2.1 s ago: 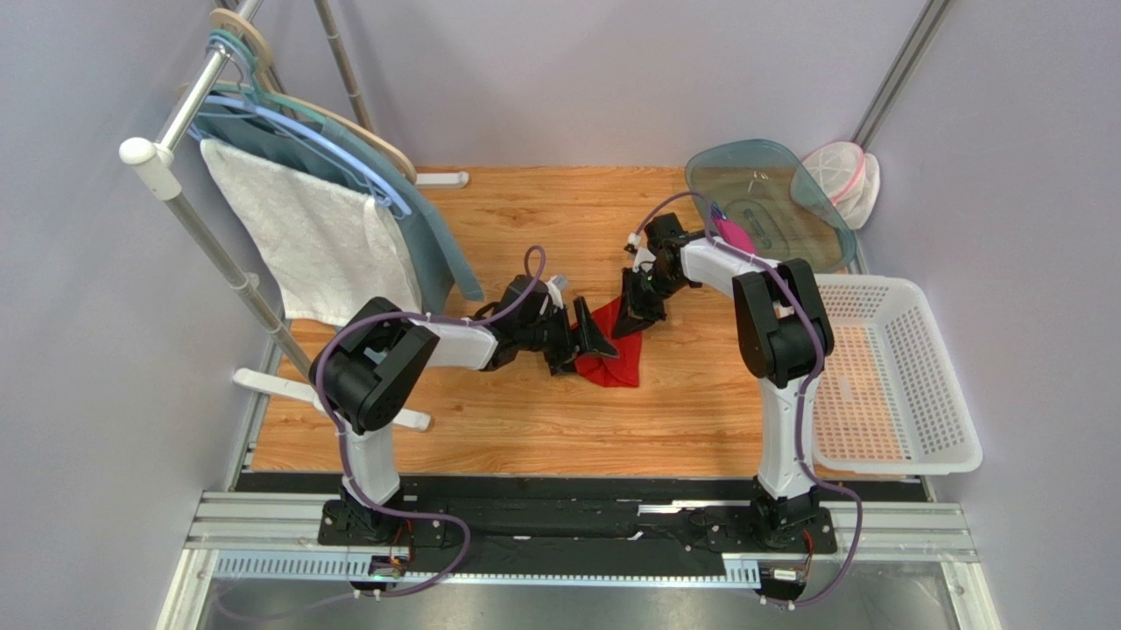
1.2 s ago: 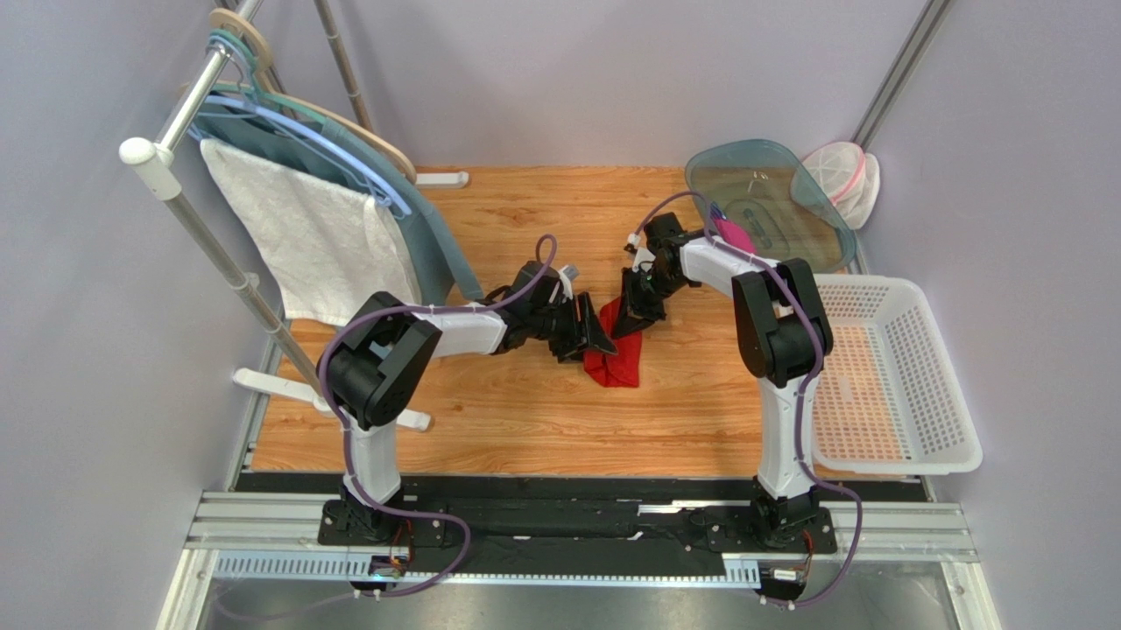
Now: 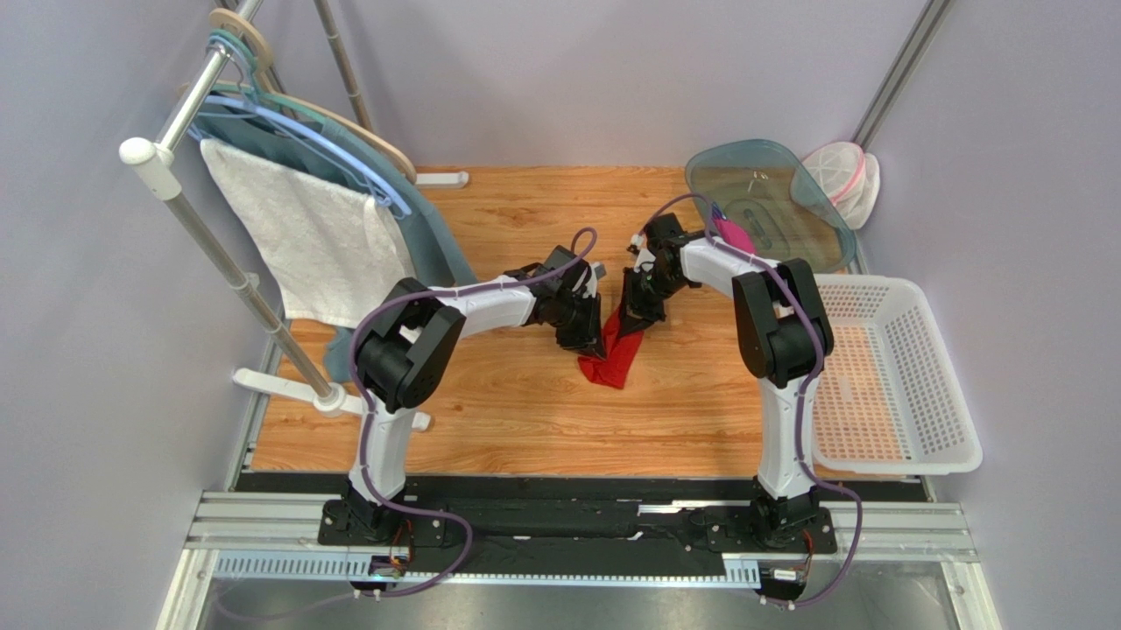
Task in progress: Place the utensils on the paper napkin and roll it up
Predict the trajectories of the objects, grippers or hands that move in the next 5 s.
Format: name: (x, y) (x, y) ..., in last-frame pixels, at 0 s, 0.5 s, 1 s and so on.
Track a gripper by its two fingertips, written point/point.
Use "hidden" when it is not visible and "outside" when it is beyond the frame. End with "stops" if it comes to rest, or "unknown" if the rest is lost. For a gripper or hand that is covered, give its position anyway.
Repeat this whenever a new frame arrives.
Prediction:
robot's left gripper: (603, 356)/(603, 356) (596, 353)/(596, 353) (596, 354)/(596, 354) (601, 354)/(601, 354) (624, 340)/(624, 340) (632, 360)/(632, 360) (625, 370)/(625, 370) (625, 370)/(625, 370) (634, 368)/(634, 368) (632, 377)/(632, 377) (633, 377)/(633, 377)
robot's right gripper: (615, 337)/(615, 338) (618, 330)/(620, 331) (625, 327)/(626, 327) (626, 329)/(626, 329) (626, 329)/(626, 329) (626, 330)/(626, 330) (630, 332)/(632, 333) (640, 331)/(641, 331) (641, 333)/(641, 333) (640, 332)/(640, 332) (650, 321)/(653, 322)

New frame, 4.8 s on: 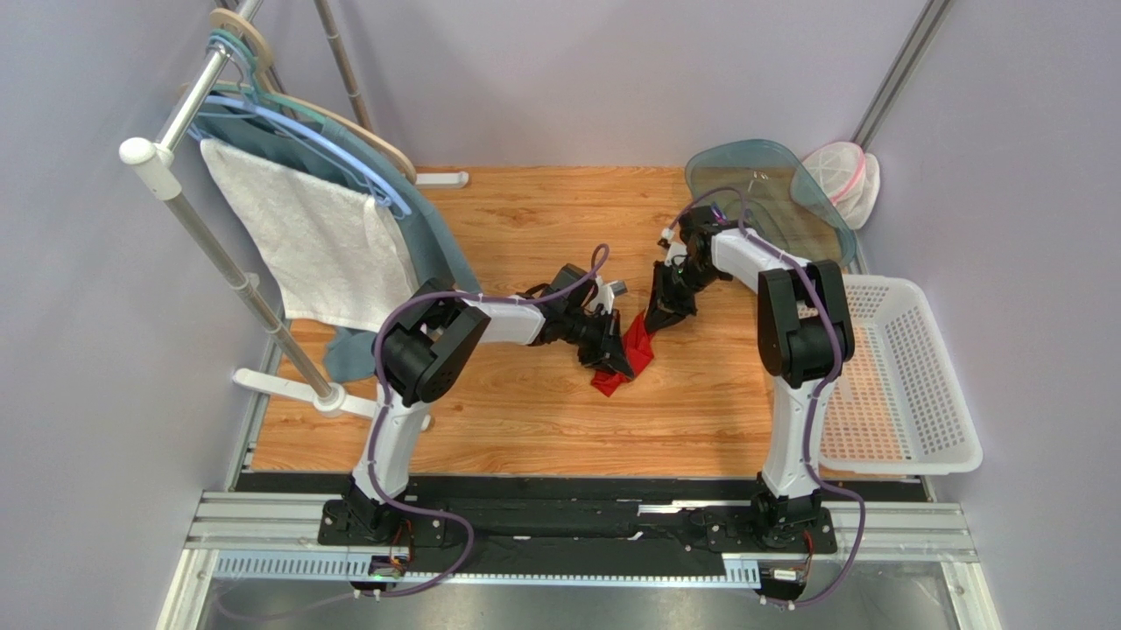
robot's left gripper: (633, 377)/(633, 377) (633, 377)/(633, 377) (634, 378)/(634, 378) (633, 375)/(638, 375) (637, 345)/(643, 346) (623, 374)/(625, 376) (604, 374)/(605, 374) (604, 374)/(604, 374) (604, 374)/(605, 374) (607, 373)/(610, 372) (613, 382)/(615, 382)

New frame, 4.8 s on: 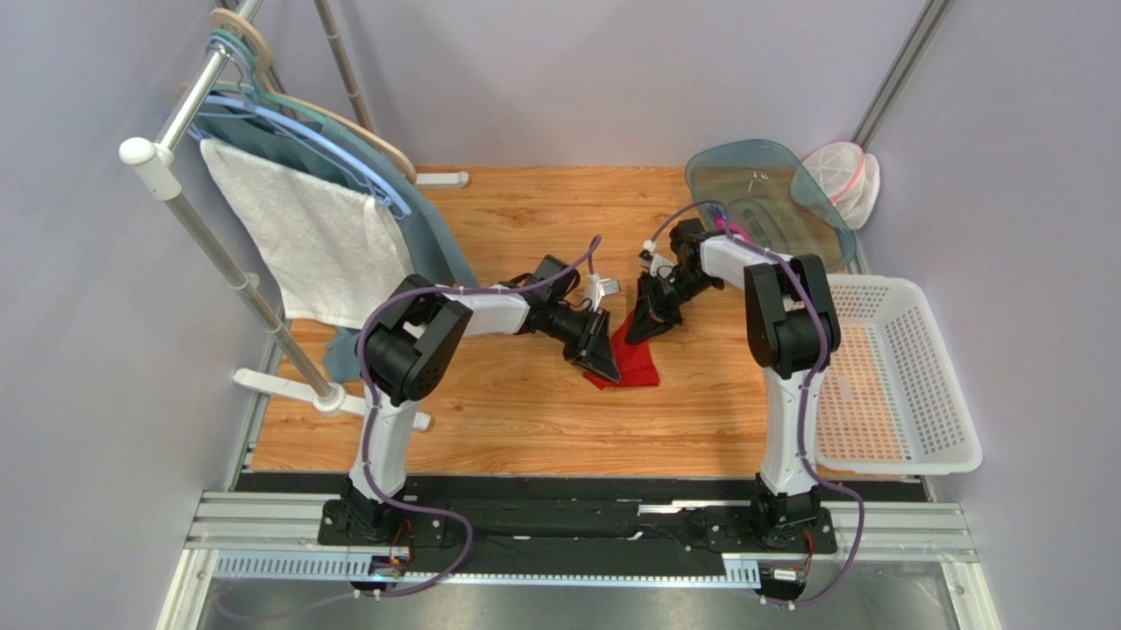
red paper napkin: (627, 357) (624, 357) (624, 357) (624, 354) (624, 353) (623, 349) (622, 342) (628, 329) (632, 310) (620, 304) (614, 304)
gold spoon: hidden hidden hidden hidden hidden hidden hidden (629, 303) (628, 292) (614, 288) (607, 289)
shiny metal knife: hidden hidden hidden hidden hidden hidden hidden (627, 297) (626, 285) (610, 277) (602, 275)
robot's left gripper: (616, 378)/(619, 378) (606, 382)/(607, 382) (606, 382)/(607, 381) (606, 382)/(607, 381) (606, 382)/(607, 381) (607, 379)/(609, 378) (610, 353)/(622, 356) (611, 293)/(628, 307) (570, 234)/(597, 270) (573, 258)/(586, 290) (602, 270)/(608, 301)
robot's right gripper: (627, 342)/(629, 342) (627, 337)/(629, 338) (626, 316)/(638, 322) (634, 335)/(649, 341) (630, 332)/(642, 337) (632, 333)/(632, 333) (633, 315)/(633, 315) (633, 304)/(633, 304) (632, 280)/(632, 280) (621, 277)/(621, 277) (608, 280)/(608, 280)

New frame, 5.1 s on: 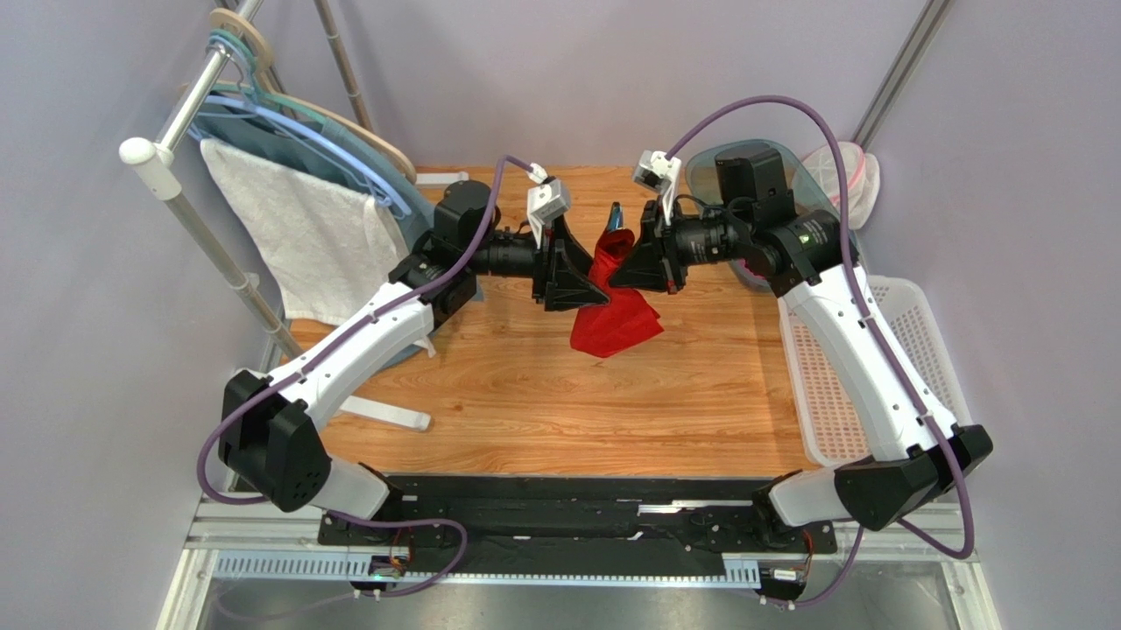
red paper napkin: (613, 304) (617, 306) (613, 301) (606, 294) (599, 292) (599, 292) (609, 277) (603, 247) (599, 236) (602, 234) (604, 224)
gold spoon: (606, 289) (608, 290) (603, 282) (597, 275) (594, 278) (599, 283) (611, 268) (606, 233) (603, 222) (606, 220) (608, 208)
shiny metal knife: (601, 275) (601, 275) (596, 268) (587, 261) (585, 264) (592, 271) (605, 256) (596, 224) (591, 213) (593, 210) (595, 199)
robot's left gripper: (607, 276)/(610, 298) (614, 288)/(614, 288) (608, 277)/(608, 277) (603, 272)/(603, 272) (600, 278)/(600, 278) (610, 287)/(610, 287) (623, 271)/(623, 271) (610, 232)/(610, 232) (604, 220)/(604, 220) (610, 221)/(610, 221) (614, 208)/(614, 208)
robot's right gripper: (609, 281)/(609, 281) (611, 277)/(611, 277) (633, 286)/(654, 252) (643, 310)/(655, 289) (637, 299)/(637, 299) (621, 284)/(621, 284) (593, 282)/(593, 282) (648, 241)/(660, 234) (640, 253)/(676, 231) (599, 257)/(621, 233) (591, 256)/(598, 243)

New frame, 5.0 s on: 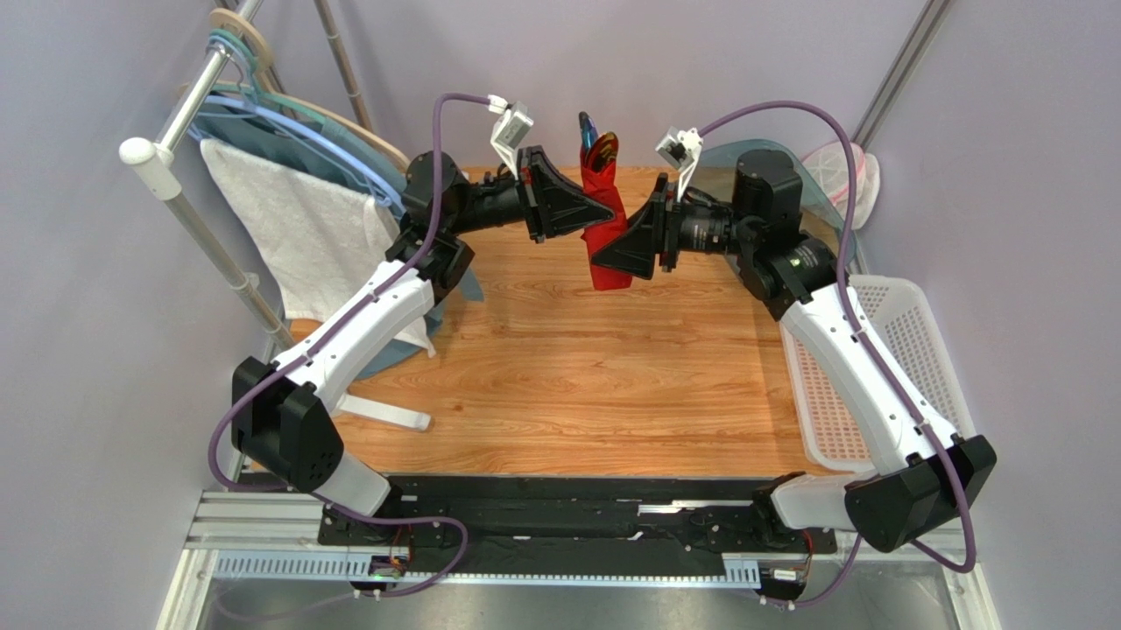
red paper napkin: (604, 224) (601, 217) (599, 214) (601, 215) (603, 212) (604, 203) (604, 190) (605, 184) (615, 179) (673, 166) (745, 194)
gold spoon: (608, 208) (605, 203) (603, 196) (603, 198) (607, 198) (610, 187) (611, 171) (613, 164) (622, 160) (676, 149) (746, 180)
shiny metal knife: (595, 200) (594, 193) (589, 187) (589, 189) (590, 189) (590, 180) (590, 166) (592, 159) (602, 157) (661, 150) (732, 183)
robot's left gripper: (614, 208)/(614, 208) (613, 205)/(613, 205) (590, 192)/(596, 211) (598, 208)/(601, 225) (605, 218)/(605, 218) (608, 206)/(608, 206) (610, 187)/(610, 187) (612, 184)/(612, 184) (609, 177)/(614, 187) (598, 207)/(609, 224) (583, 226)/(595, 249)
robot's right gripper: (591, 258)/(598, 244) (590, 244)/(591, 242) (591, 241)/(592, 239) (592, 241)/(593, 239) (594, 244)/(595, 241) (594, 236)/(604, 223) (592, 215)/(596, 211) (590, 211)/(595, 205) (601, 205)/(602, 204) (686, 187)/(687, 187) (748, 219)/(749, 219)

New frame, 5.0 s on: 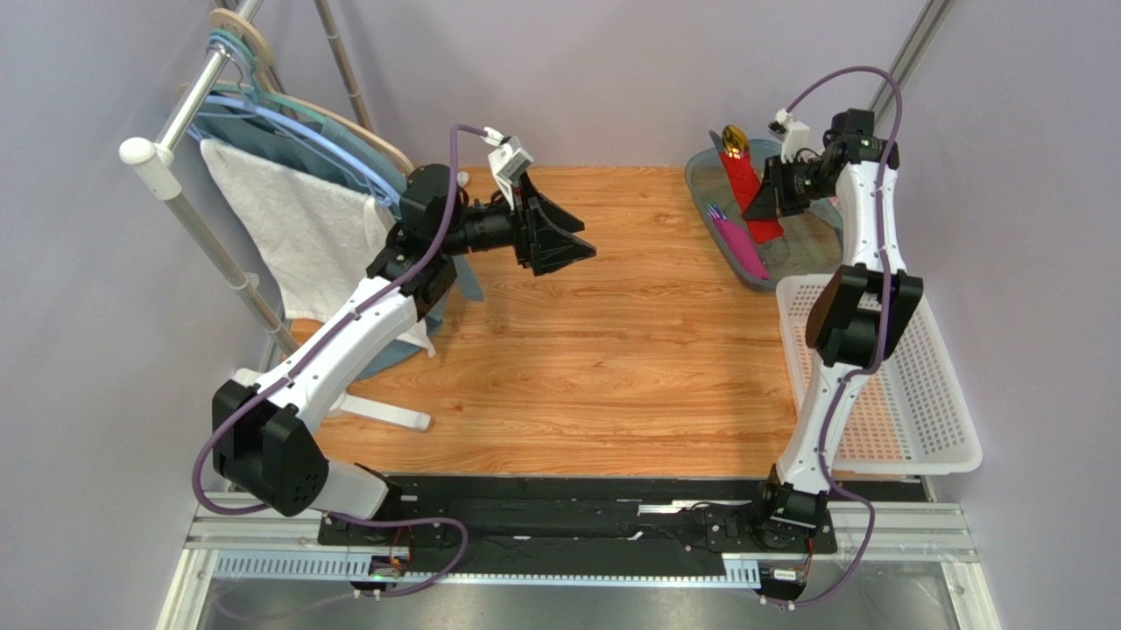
red paper napkin: (751, 196) (743, 224) (731, 236) (711, 235) (713, 247) stops
gold spoon: (751, 182) (743, 210) (731, 226) (709, 223) (711, 235) stops
translucent blue-grey bin: (769, 214) (769, 214) (766, 215) (744, 219) stops
robot's right gripper: (747, 217)/(748, 216) (742, 241)/(743, 241) (731, 256)/(732, 256) (707, 252)/(708, 252) (705, 266)/(706, 267) (703, 267)/(711, 270) (704, 263)/(718, 267) (708, 257)/(723, 261) (717, 254)/(725, 256) (727, 257)/(729, 257) (729, 261)/(732, 262)

